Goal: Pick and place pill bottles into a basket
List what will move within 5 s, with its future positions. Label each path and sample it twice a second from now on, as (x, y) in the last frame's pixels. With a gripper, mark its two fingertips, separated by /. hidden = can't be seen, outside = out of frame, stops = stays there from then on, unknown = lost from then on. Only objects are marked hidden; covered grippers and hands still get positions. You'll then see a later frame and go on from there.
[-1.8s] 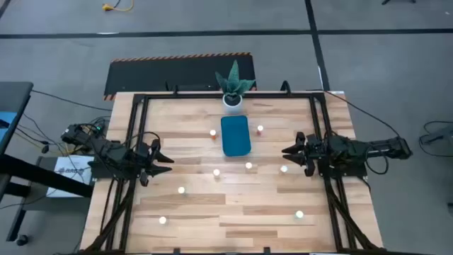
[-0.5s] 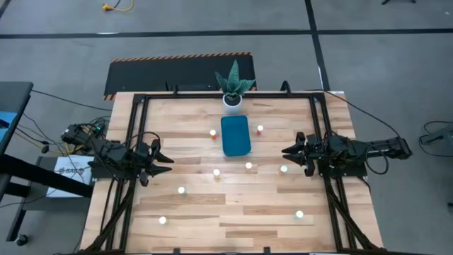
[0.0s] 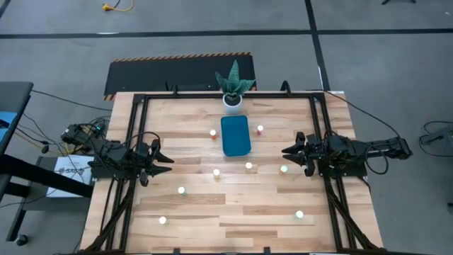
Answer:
robot's left gripper: (174, 163)/(172, 169) (172, 142)/(172, 147) (176, 123)/(178, 128) (203, 131)/(206, 136) (209, 128)/(211, 136) (211, 130)/(213, 139) (217, 130)/(219, 138) (219, 131)/(220, 137) (215, 128)/(216, 132) (230, 111)/(231, 116) (230, 121)/(231, 126)

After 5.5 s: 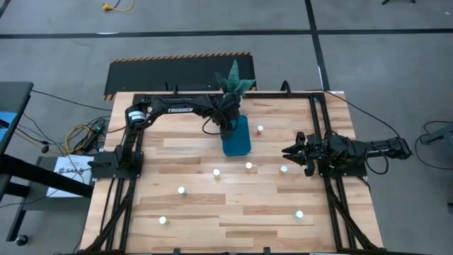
yellow pill bottle: (217, 174) (217, 174) (217, 174) (217, 174) (217, 174) hidden (217, 174) (217, 174) (222, 169) (234, 157) (232, 125)
robot's left gripper: (229, 123)/(230, 128) (228, 121)/(230, 127) (229, 118)/(231, 125) (216, 147)/(216, 155) (212, 172)/(211, 180) (211, 170)/(210, 177) (215, 170)/(214, 177) (220, 168)/(220, 176) (221, 171)/(221, 175) (236, 153)/(236, 158) (232, 121)/(233, 125)

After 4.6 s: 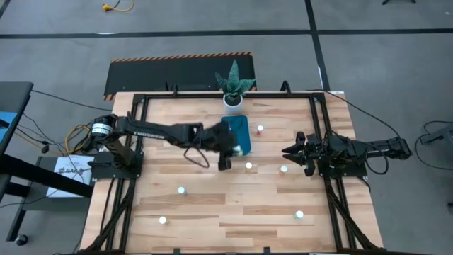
yellow pill bottle: (238, 150) (232, 127) (233, 133) hidden hidden (226, 136) hidden (226, 137) stops
robot's left gripper: (239, 145)/(239, 149) (232, 120)/(233, 124) (232, 126)/(233, 130) (231, 132)/(232, 135) (228, 133)/(229, 138) (227, 132)/(229, 139) (233, 126)/(235, 135) (223, 123)/(225, 134) (193, 146)/(192, 157) (164, 172)/(159, 183) (173, 183)/(168, 194)

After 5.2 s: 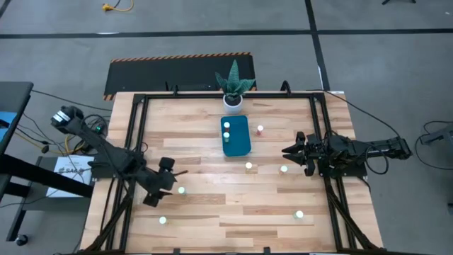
gray pill bottle: (182, 191) hidden hidden hidden (235, 135) hidden hidden hidden hidden hidden (241, 125)
robot's left gripper: (177, 182)/(173, 193) (184, 188)/(180, 199) (186, 189)/(184, 195) (204, 177)/(202, 182) (236, 133)/(237, 138) (242, 119)/(243, 123) (240, 123)/(242, 127) (240, 121)/(242, 124) (240, 120)/(243, 125) (244, 110)/(247, 116) (205, 135)/(204, 144)

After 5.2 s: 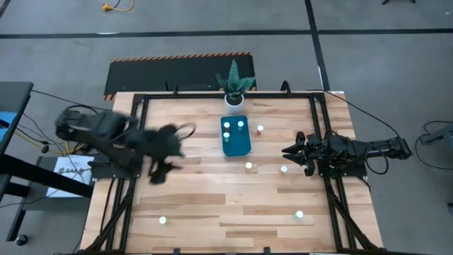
green pill bottle: (163, 220) (163, 220) (163, 220) (163, 220) hidden hidden (224, 163) (243, 131) hidden hidden hidden
robot's left gripper: (184, 157)/(183, 167) (151, 193)/(147, 202) (154, 212)/(150, 221) (161, 215)/(157, 223) (171, 216)/(167, 224) (184, 209)/(182, 214) (228, 153)/(229, 157) (247, 126)/(249, 129) (243, 125)/(245, 128) (242, 133)/(244, 136) (243, 133)/(245, 137)

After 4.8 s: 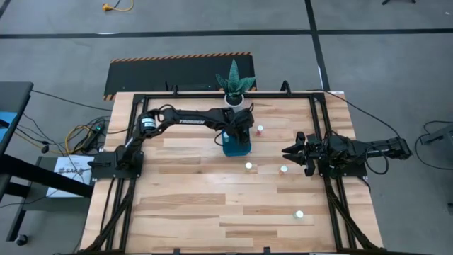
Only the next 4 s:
robot's left gripper: (243, 133)/(245, 137) (243, 132)/(246, 137) (245, 128)/(249, 135) (245, 106)/(248, 114) (201, 118)/(201, 126) (173, 129)/(171, 138) (170, 137)/(168, 145) (177, 139)/(176, 147) (176, 134)/(177, 142)

